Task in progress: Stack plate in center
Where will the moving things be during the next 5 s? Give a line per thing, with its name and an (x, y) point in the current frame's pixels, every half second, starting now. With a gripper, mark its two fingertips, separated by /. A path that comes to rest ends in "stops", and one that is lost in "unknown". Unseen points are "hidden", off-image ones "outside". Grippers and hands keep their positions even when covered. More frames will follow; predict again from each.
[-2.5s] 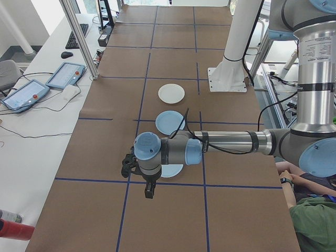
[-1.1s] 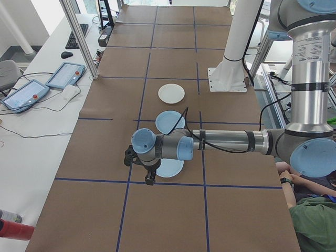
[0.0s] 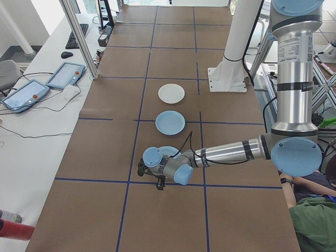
light blue plate: (167, 162) (167, 162) (167, 155) (167, 148) (167, 141) (168, 134) (170, 126) (170, 122) stops
robot gripper: (160, 190)/(162, 185) (160, 187)/(162, 185) (160, 179)/(161, 177) (159, 171)/(160, 169) (160, 162)/(161, 160) (162, 154)/(163, 152) (164, 145)/(166, 143) (166, 140)/(167, 137) (167, 138)/(168, 135) (167, 133)/(169, 129) (167, 121)/(169, 116)

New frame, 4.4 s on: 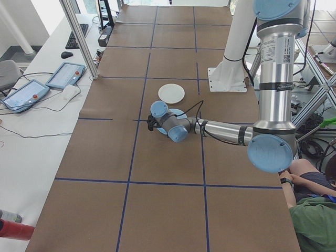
cream white plate: (171, 93) (171, 93) (171, 93) (171, 93) (171, 93) (171, 93) (171, 91) (170, 98) (169, 108) (168, 119) (169, 120)
robot gripper: (167, 137)/(169, 133) (167, 124)/(169, 120) (168, 112)/(169, 108) (170, 107)/(171, 104) (171, 105)/(172, 102) (171, 105)/(172, 103) (171, 103)/(172, 101) (168, 112)/(169, 109) (164, 124)/(165, 122) (159, 137)/(161, 135) (159, 139)/(161, 136)

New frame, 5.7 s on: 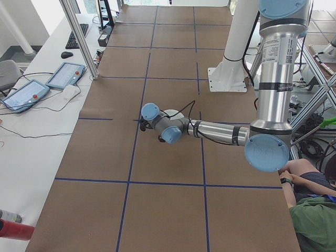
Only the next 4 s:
robot gripper: (160, 141)/(162, 138) (149, 155)/(151, 152) (142, 170)/(145, 167) (138, 186)/(141, 183) (138, 190)/(141, 187) stops

